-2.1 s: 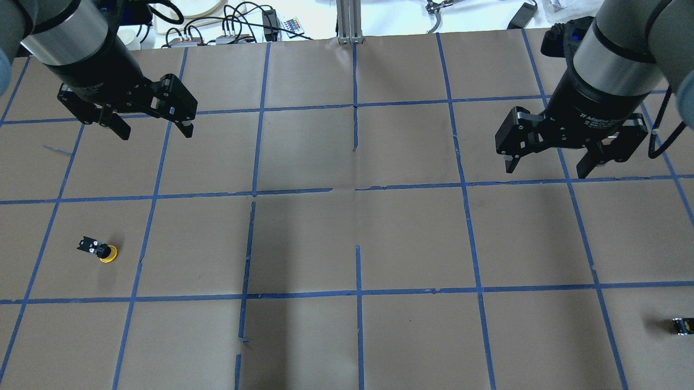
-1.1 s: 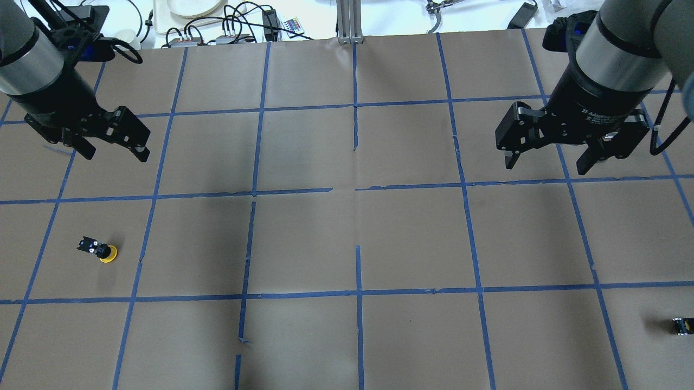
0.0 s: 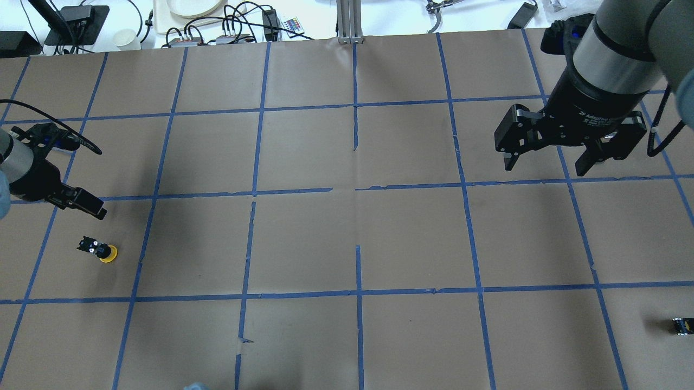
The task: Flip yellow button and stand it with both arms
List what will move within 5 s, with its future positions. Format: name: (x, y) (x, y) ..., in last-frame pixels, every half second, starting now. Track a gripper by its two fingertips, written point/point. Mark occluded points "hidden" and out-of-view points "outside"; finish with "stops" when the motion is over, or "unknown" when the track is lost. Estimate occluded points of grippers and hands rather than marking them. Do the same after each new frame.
yellow push button: (99, 249) (99, 249) (99, 249) (99, 249) (98, 249) (97, 247) (109, 240) (185, 221) (265, 189) (324, 159) (372, 139)
robot's left gripper: (60, 210)/(96, 219) (65, 235)/(98, 244) (67, 242)/(100, 252) (68, 247)/(100, 256) (72, 249)/(98, 256) (77, 249)/(92, 253) (83, 242)/(99, 246) (161, 226)/(174, 227) (257, 196)/(268, 189) (316, 169)/(326, 155) (364, 149)/(374, 129)
robot's right gripper: (510, 167)/(576, 171) (510, 167)/(575, 171) (513, 169)/(578, 173) (510, 167)/(576, 182) (479, 149)/(533, 188) (467, 134)/(515, 179) (456, 129)/(498, 178) (463, 108)/(496, 165) (462, 107)/(491, 166) (473, 88)/(495, 150) (460, 85)/(477, 147)

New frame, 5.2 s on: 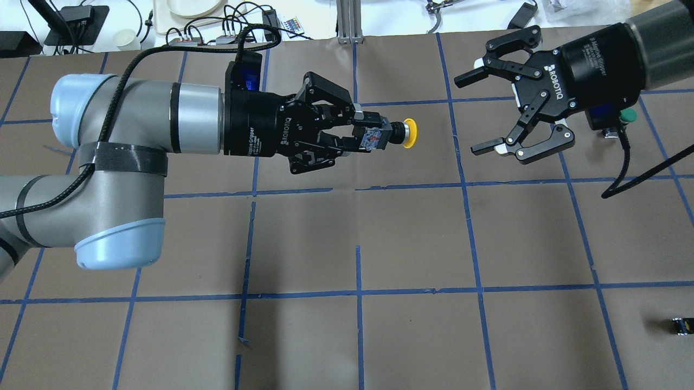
yellow push button: (386, 133) (399, 125) (402, 123) (404, 120) (404, 120) (404, 121) (403, 125) (402, 127) (403, 122) (431, 142) (473, 175)
robot's left gripper: (372, 145)/(382, 123) (389, 138)/(396, 112) (392, 135)/(398, 108) (393, 133)/(399, 106) (392, 133)/(399, 106) (392, 133)/(398, 106) (392, 133)/(398, 106) (392, 136)/(398, 107) (377, 145)/(389, 82) (326, 117)/(330, 55) (275, 110)/(288, 64)
robot's right gripper: (455, 88)/(471, 150) (449, 88)/(459, 146) (435, 93)/(445, 149) (423, 98)/(433, 157) (422, 100)/(432, 162) (419, 107)/(429, 168) (414, 120)/(420, 158) (413, 123)/(418, 152) (413, 117)/(417, 146) (428, 127)/(434, 155) (477, 161)/(490, 188)

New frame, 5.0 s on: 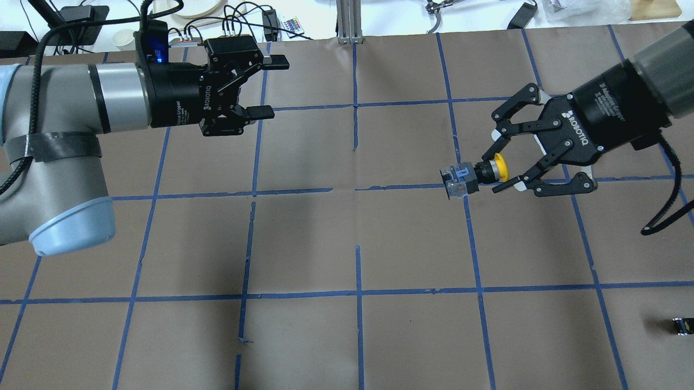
yellow push button: (474, 175) (557, 187) (611, 179) (634, 172) (648, 173) (661, 173) (657, 181) (647, 191) (646, 196) (642, 202) (640, 205)
robot's left gripper: (274, 110)/(288, 64) (243, 119)/(269, 85) (202, 120)/(246, 98) (157, 119)/(216, 115) (147, 125)/(205, 127) (143, 124)/(202, 123) (148, 130)/(205, 127) (148, 131)/(205, 129) (147, 131)/(203, 129) (141, 139)/(199, 138) (141, 141)/(199, 139)
robot's right gripper: (479, 162)/(492, 189) (559, 175)/(581, 193) (604, 161)/(629, 166) (634, 161)/(653, 155) (658, 172)/(669, 157) (661, 175)/(663, 156) (659, 192)/(658, 174) (645, 199)/(641, 181) (644, 202)/(641, 184) (643, 207)/(639, 189) (638, 215)/(634, 196)

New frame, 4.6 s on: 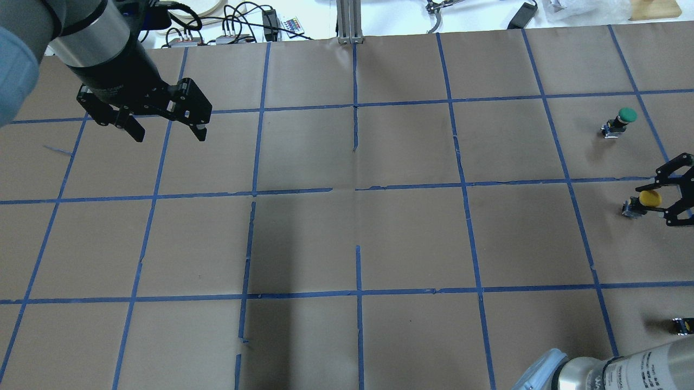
robot's right gripper: (642, 209)/(638, 191) (638, 215)/(633, 195) (647, 220)/(639, 183) (668, 206)/(665, 167) (684, 184)/outside (650, 167)/(689, 150) (606, 162)/(664, 159) (543, 162)/(604, 176) (504, 168)/(566, 182) (491, 144)/(553, 156) (487, 148)/(548, 160)

